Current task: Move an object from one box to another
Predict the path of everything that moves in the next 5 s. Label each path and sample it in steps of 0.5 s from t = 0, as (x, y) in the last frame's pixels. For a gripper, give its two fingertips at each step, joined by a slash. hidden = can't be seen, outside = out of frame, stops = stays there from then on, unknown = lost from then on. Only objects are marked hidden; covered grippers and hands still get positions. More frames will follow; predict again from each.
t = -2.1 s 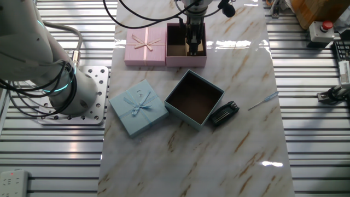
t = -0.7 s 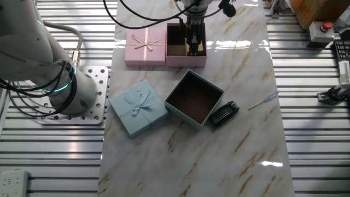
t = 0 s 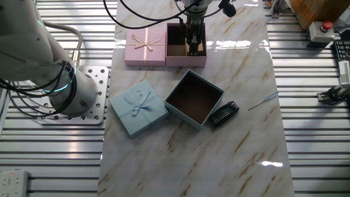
gripper: (193, 41)/(193, 54) (193, 41)/(193, 54) (193, 41)/(193, 54) (193, 41)/(193, 54) (193, 41)/(193, 54) (193, 41)/(193, 54) (194, 40)/(194, 54) (193, 35)/(194, 56) (194, 35)/(194, 56) (193, 33)/(194, 55) (194, 26)/(195, 49)

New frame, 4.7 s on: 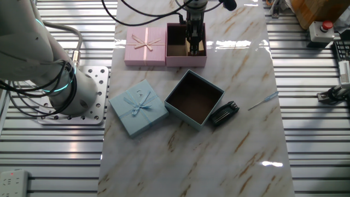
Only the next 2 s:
gripper: (193, 31)/(194, 54) (195, 25)/(195, 48) (197, 23)/(198, 44) stops

